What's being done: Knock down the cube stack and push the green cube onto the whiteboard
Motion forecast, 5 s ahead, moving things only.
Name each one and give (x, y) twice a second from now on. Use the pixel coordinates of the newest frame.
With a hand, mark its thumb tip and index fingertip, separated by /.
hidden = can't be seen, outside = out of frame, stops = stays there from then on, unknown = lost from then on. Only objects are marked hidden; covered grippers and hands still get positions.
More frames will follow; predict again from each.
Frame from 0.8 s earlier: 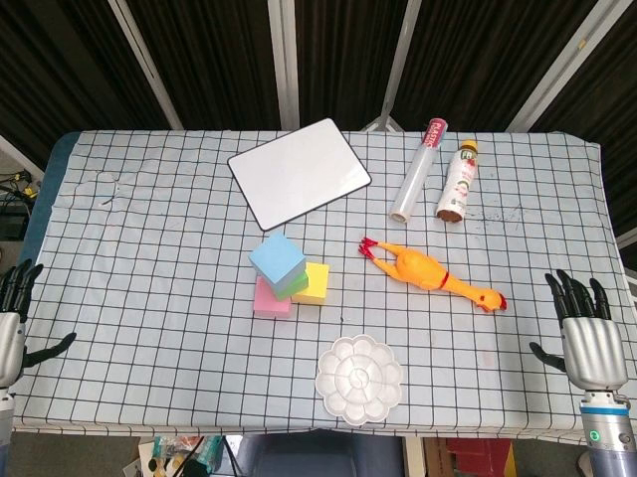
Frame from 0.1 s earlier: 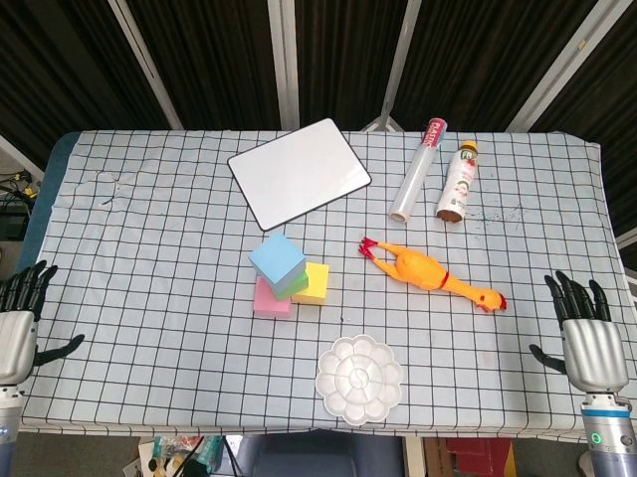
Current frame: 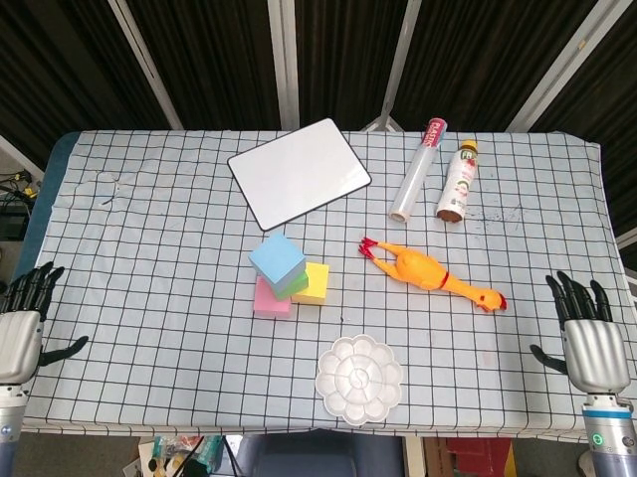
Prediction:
pink cube: (273, 297) (273, 297) (273, 297) (273, 297) (282, 298) (295, 296) (304, 294) (303, 302) (249, 275) (202, 279) (193, 283)
light blue cube: (278, 261) (278, 261) (278, 261) (278, 261) (294, 261) (320, 260) (333, 259) (335, 258) (279, 308) (228, 352) (227, 349)
green cube: (287, 279) (287, 279) (287, 279) (287, 279) (302, 279) (321, 277) (332, 275) (334, 276) (315, 292) (312, 298) (313, 299)
yellow cube: (311, 283) (311, 283) (311, 283) (311, 283) (324, 284) (340, 286) (352, 286) stops
left robot hand: (88, 338)/(63, 268) (122, 330)/(119, 259) (173, 330)/(185, 263) (218, 334)/(238, 270) (248, 333)/(272, 272) (266, 326)/(292, 266) (281, 320)/(309, 263) (291, 320)/(315, 276) (239, 293)/(260, 250) (194, 298)/(212, 251) (197, 298)/(217, 239)

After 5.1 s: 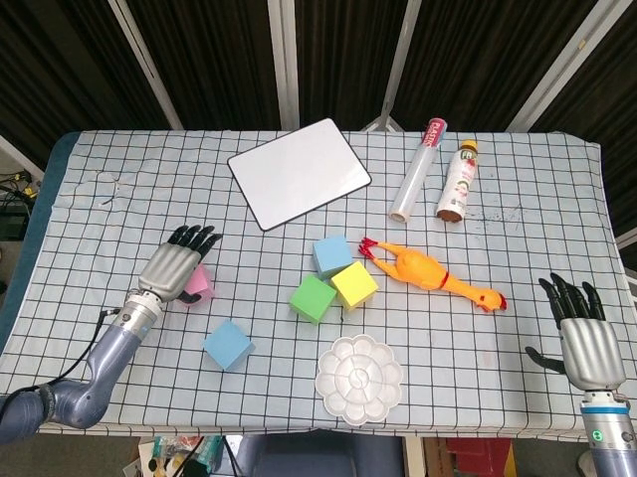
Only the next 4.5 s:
light blue cube: (332, 256) (332, 256) (332, 256) (333, 256) (336, 255) (342, 255) stops
green cube: (313, 299) (313, 299) (313, 299) (313, 299) (313, 299) (310, 297) (295, 279) (276, 254) (280, 225) (292, 208)
left robot hand: (200, 297)/(221, 236) (215, 269)/(228, 203) (275, 273)/(297, 214) (297, 290)/(325, 231) (296, 308)/(326, 249) (299, 318)/(330, 260) (294, 300)/(321, 247) (278, 275)/(302, 224) (278, 255)/(303, 200) (246, 257)/(267, 196)

